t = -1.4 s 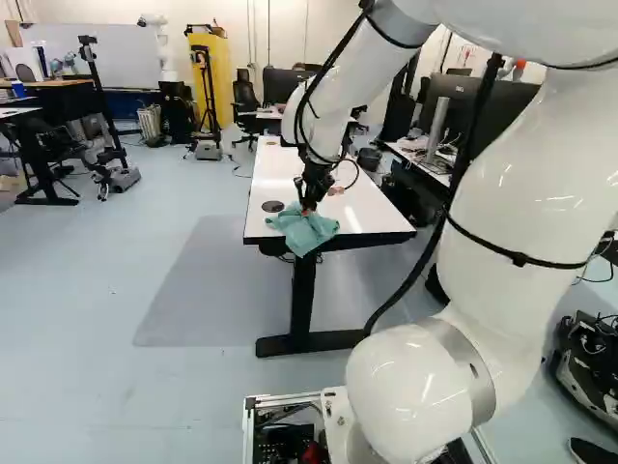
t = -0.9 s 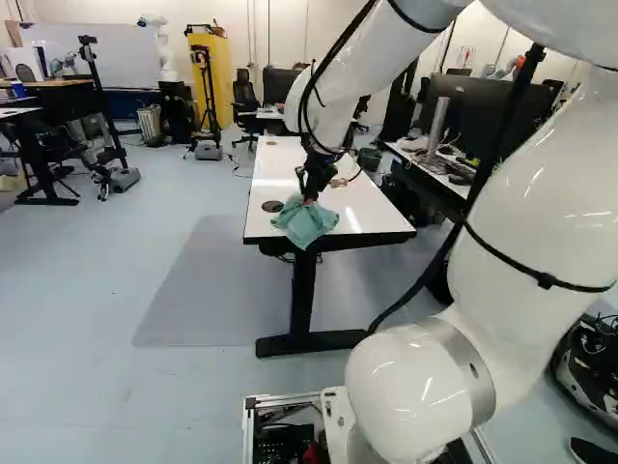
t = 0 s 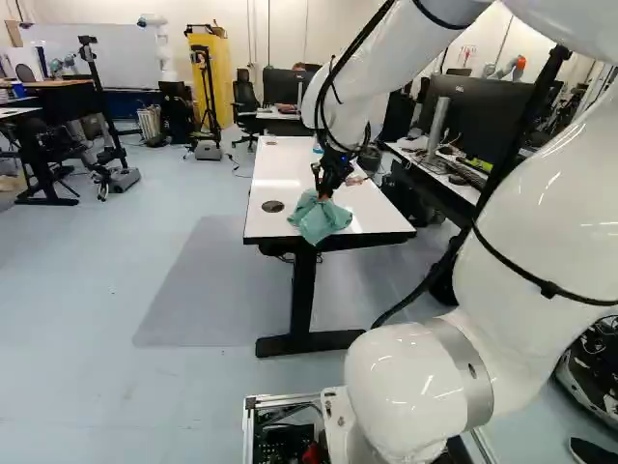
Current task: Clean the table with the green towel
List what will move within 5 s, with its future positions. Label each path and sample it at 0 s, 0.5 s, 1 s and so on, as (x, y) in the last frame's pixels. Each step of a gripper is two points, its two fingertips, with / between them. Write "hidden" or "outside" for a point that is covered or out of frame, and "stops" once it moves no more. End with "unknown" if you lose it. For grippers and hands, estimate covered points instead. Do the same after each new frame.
green towel: (320, 216) (327, 216) (333, 215) (343, 212) (355, 208) (367, 207) (374, 208) stops
robot's right gripper: (321, 201)/(322, 201) (332, 201)/(333, 201) (334, 201)/(335, 201) (344, 197)/(346, 197) (357, 195)/(358, 195) (371, 194)/(372, 194) (377, 194)/(379, 194) (364, 190)/(395, 194) (361, 188)/(399, 193) (349, 186)/(387, 190) (335, 186)/(372, 189)

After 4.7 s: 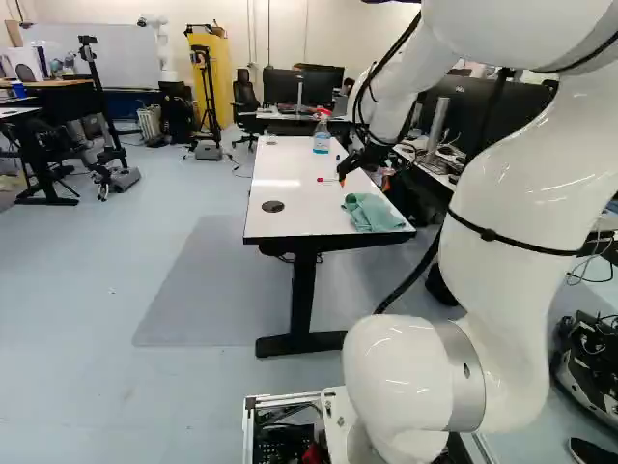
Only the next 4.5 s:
robot's right gripper: (344, 186)/(381, 190) (329, 186)/(367, 188) (316, 187)/(353, 187) (316, 187)/(353, 188) (316, 189)/(353, 189) (315, 192)/(352, 192) (314, 196)/(352, 196) (315, 201)/(353, 201) (315, 206)/(355, 205) (316, 209)/(357, 209)

